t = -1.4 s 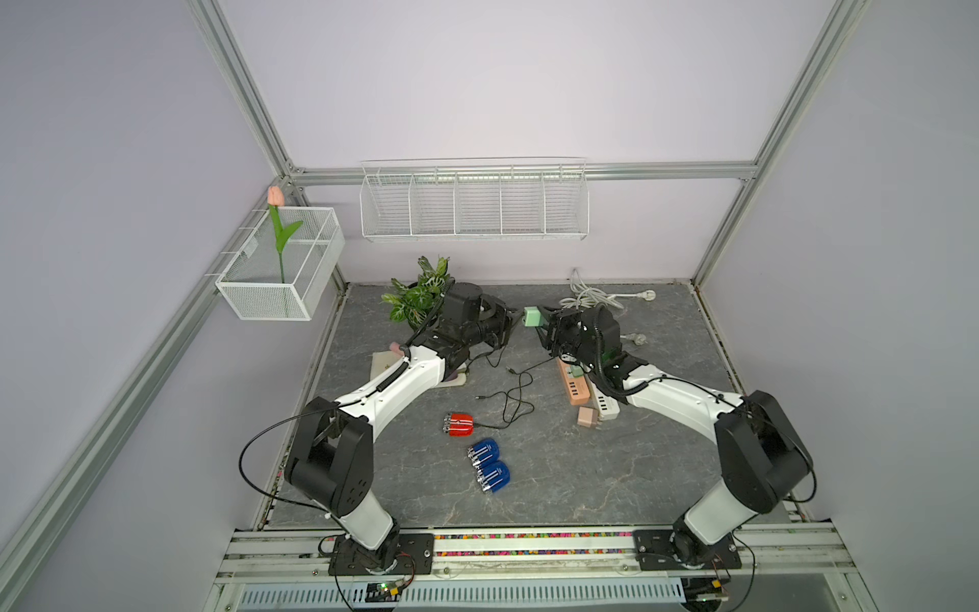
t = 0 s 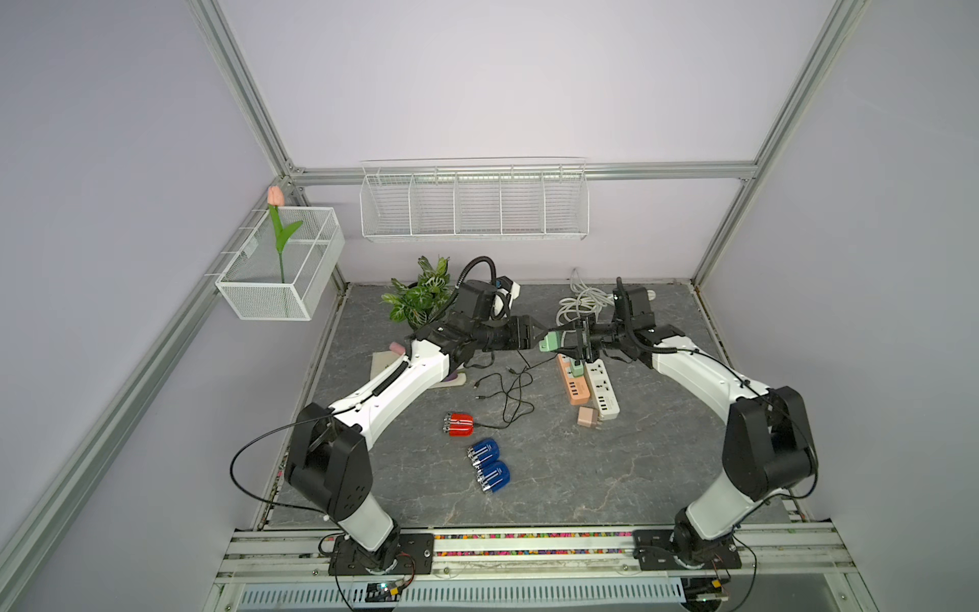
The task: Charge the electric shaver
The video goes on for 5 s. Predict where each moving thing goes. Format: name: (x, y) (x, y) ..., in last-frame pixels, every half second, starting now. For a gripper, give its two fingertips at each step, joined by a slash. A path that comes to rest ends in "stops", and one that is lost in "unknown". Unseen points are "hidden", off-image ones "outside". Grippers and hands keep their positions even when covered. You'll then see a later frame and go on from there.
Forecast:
green USB charger: (549, 343) (543, 336) (537, 328) (531, 321) (535, 332) (536, 336) (534, 334) (538, 337) (551, 346) (603, 350) (616, 360)
robot's left gripper: (527, 333)/(547, 332) (541, 334)/(550, 334) (542, 335)/(549, 335) (527, 320)/(533, 314) (531, 332)/(538, 326) (533, 337)/(540, 330) (532, 337)/(539, 330) (531, 336)/(538, 329) (528, 331)/(548, 309) (514, 343)/(533, 324) (508, 355)/(525, 339)
robot's right gripper: (549, 331)/(551, 348) (548, 326)/(548, 343) (548, 327)/(549, 346) (554, 334)/(573, 336) (546, 346)/(566, 330) (534, 348)/(547, 333) (528, 342)/(539, 330) (530, 340)/(537, 332) (549, 351)/(557, 344) (597, 355)/(606, 353) (611, 363)/(619, 364)

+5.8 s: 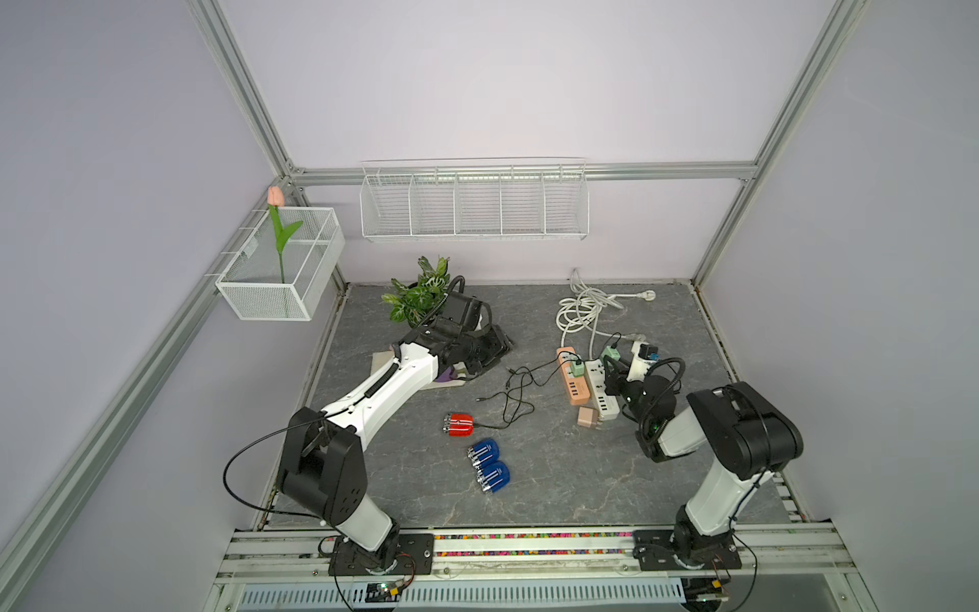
green USB charger: (610, 355) (609, 358) (608, 353) (607, 351) (605, 354) (601, 357) (596, 360) (591, 362) (585, 364) stops
white power strip: (603, 390) (603, 390) (602, 388) (601, 387) (601, 388) (598, 390) (594, 391) (590, 392) (583, 390) stops
pink charger cube: (586, 416) (586, 416) (586, 416) (586, 416) (585, 416) (583, 417) (578, 419) (573, 422) stops
robot's left gripper: (501, 359)/(516, 345) (502, 359)/(517, 346) (504, 358)/(518, 345) (504, 356)/(518, 344) (505, 354)/(518, 342) (504, 353)/(516, 341) (501, 355)/(513, 343) (492, 348)/(504, 336) (484, 344)/(494, 330) stops
robot's right gripper: (606, 357)/(614, 357) (604, 360)/(611, 361) (604, 358)/(611, 359) (602, 352)/(610, 354) (602, 354)/(609, 356) (596, 365)/(604, 365) (591, 369)/(600, 369) (584, 366)/(593, 366) (577, 364)/(586, 364) (575, 366)/(584, 366) (583, 379)/(611, 380)

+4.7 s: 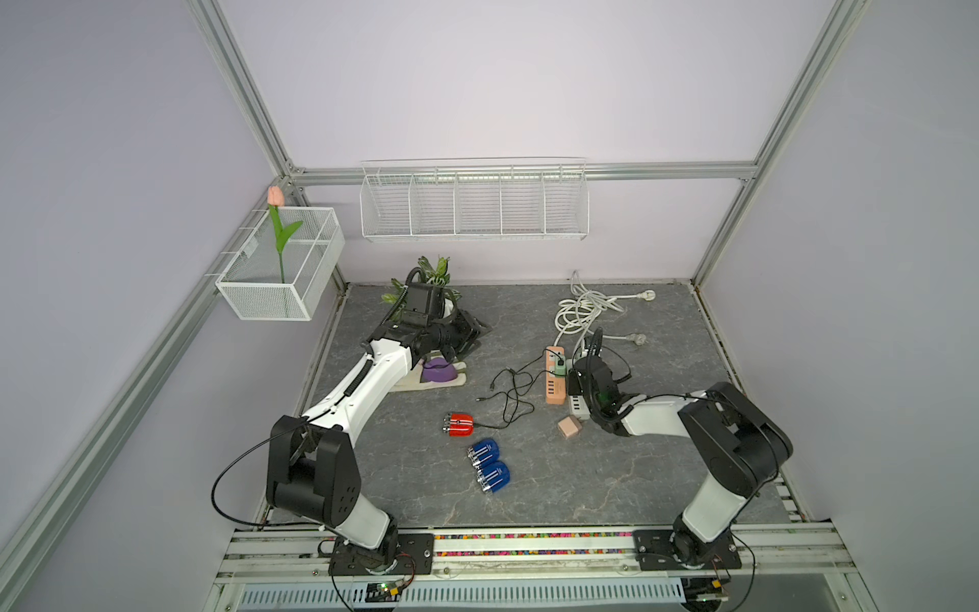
black charging cable: (512, 381) (512, 381) (512, 381) (512, 381) (511, 382) (509, 382) (509, 382) (509, 382) (513, 376) (519, 371) (525, 365)
robot's left gripper: (481, 342)/(491, 329) (481, 343)/(491, 328) (485, 358)/(494, 343) (479, 374)/(486, 360) (471, 370)/(478, 356) (471, 371)/(478, 357) (471, 370)/(478, 356) (471, 369)/(478, 355) (481, 380)/(488, 358) (502, 400)/(502, 366) (517, 391)/(516, 357)
robot's right gripper: (575, 367)/(586, 367) (593, 374)/(622, 377) (566, 385)/(584, 389) (523, 379)/(536, 385) (522, 384)/(534, 391) (530, 385)/(540, 391) (528, 384)/(538, 390) (536, 385)/(537, 386) (546, 373)/(547, 375) (562, 361)/(563, 362) (567, 362)/(567, 363)

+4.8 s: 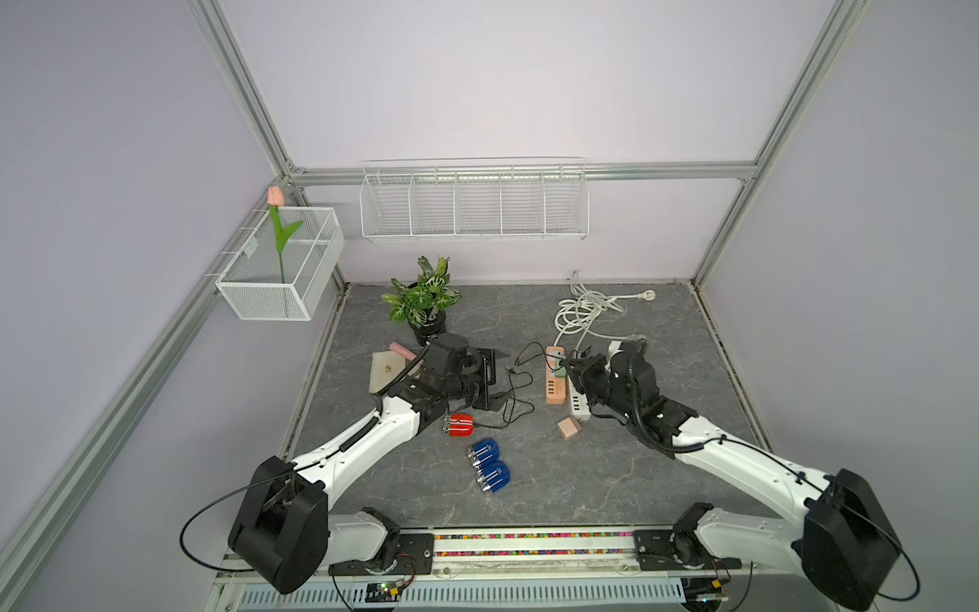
black charging cable: (525, 366) (527, 365) (529, 364) (531, 364) (534, 364) (535, 363) (535, 363) (533, 360) (537, 354) stops
robot's left gripper: (510, 392)/(509, 357) (520, 383)/(518, 351) (523, 377)/(521, 349) (527, 374)/(526, 354) (528, 357)/(527, 354) (530, 363)/(529, 352) (535, 360)/(535, 354) (523, 355)/(523, 353) (524, 341)/(524, 340) (531, 339)/(531, 338) (532, 339)/(532, 338)
robot's right gripper: (564, 360)/(565, 361) (568, 365)/(568, 367) (571, 369)/(571, 370) (572, 370)/(572, 371) (572, 376)/(573, 377) (572, 376)/(572, 378) (571, 377)/(571, 379) (574, 374)/(576, 388) (566, 331)/(576, 347) (536, 328)/(540, 337) (536, 332)/(540, 343)

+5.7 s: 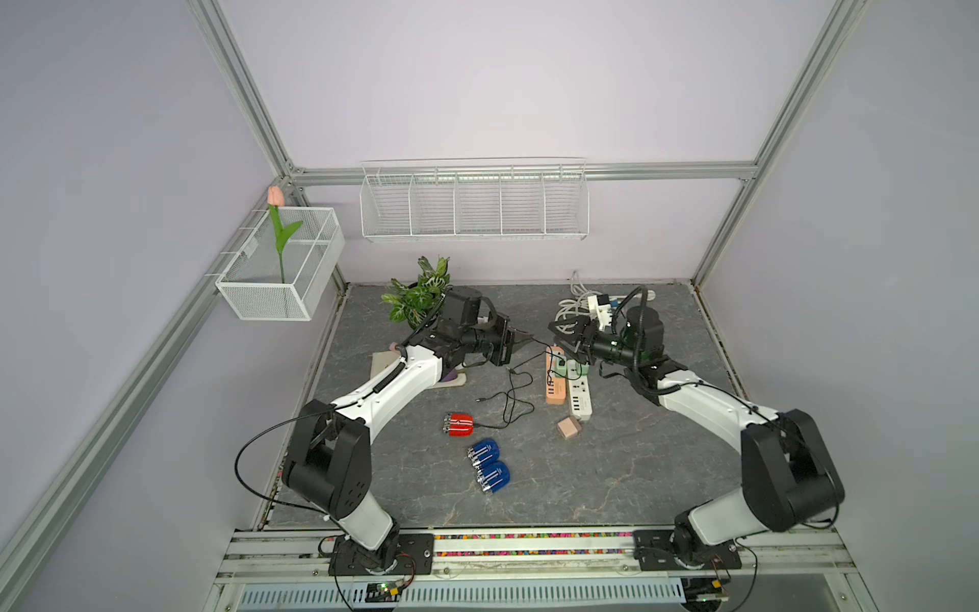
robot's left gripper: (533, 338)/(533, 337) (533, 336)/(533, 335) (530, 342)/(532, 334) (521, 344)/(524, 335) (521, 337)/(522, 333) (519, 345)/(520, 341) (518, 347)/(520, 344) (517, 344)/(518, 343) (526, 338)/(526, 337) (528, 336)/(529, 335) (497, 367)/(505, 349)
robot's right gripper: (548, 325)/(553, 339) (530, 333)/(531, 338) (532, 335)/(532, 336) (532, 339)/(532, 340) (528, 344)/(528, 345) (529, 346)/(529, 348) (527, 348)/(527, 349) (527, 344)/(526, 354) (526, 339)/(525, 346) (527, 338)/(526, 340) (527, 354)/(526, 355)

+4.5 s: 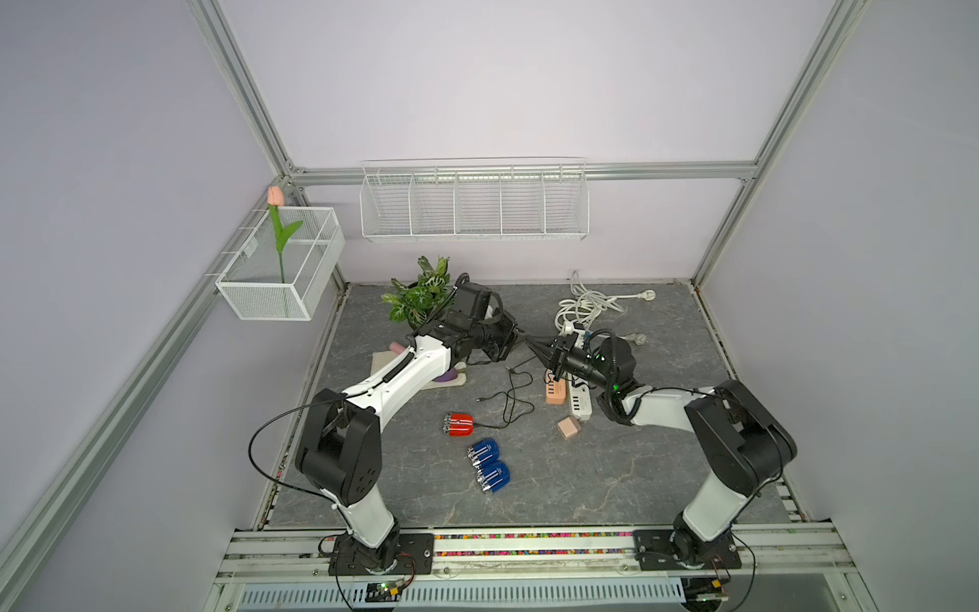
black charging cable: (540, 350) (546, 363) (538, 369) (538, 369) (538, 369) (538, 369) (538, 369) (539, 371) (540, 375) stops
blue electric shaver: (482, 451) (482, 451) (482, 451) (482, 451) (483, 451) (486, 448) (488, 450) (485, 441) (483, 422) (488, 408) (494, 395)
robot's left gripper: (528, 336)/(529, 335) (497, 367)/(505, 349) (476, 450)/(480, 429) (487, 456)/(491, 432) (488, 461)/(493, 437) (484, 459)/(489, 435) (483, 464)/(488, 437) (482, 461)/(486, 439) (476, 420)/(476, 397) (491, 406)/(492, 383) (493, 407)/(494, 384)
robot's right gripper: (527, 338)/(526, 340) (527, 354)/(526, 355) (525, 374)/(525, 375) (528, 375)/(528, 376) (530, 374)/(531, 375) (531, 374)/(531, 375) (531, 374)/(531, 374) (532, 377)/(532, 377) (529, 386)/(529, 386) (514, 395)/(514, 395) (514, 392)/(514, 393)

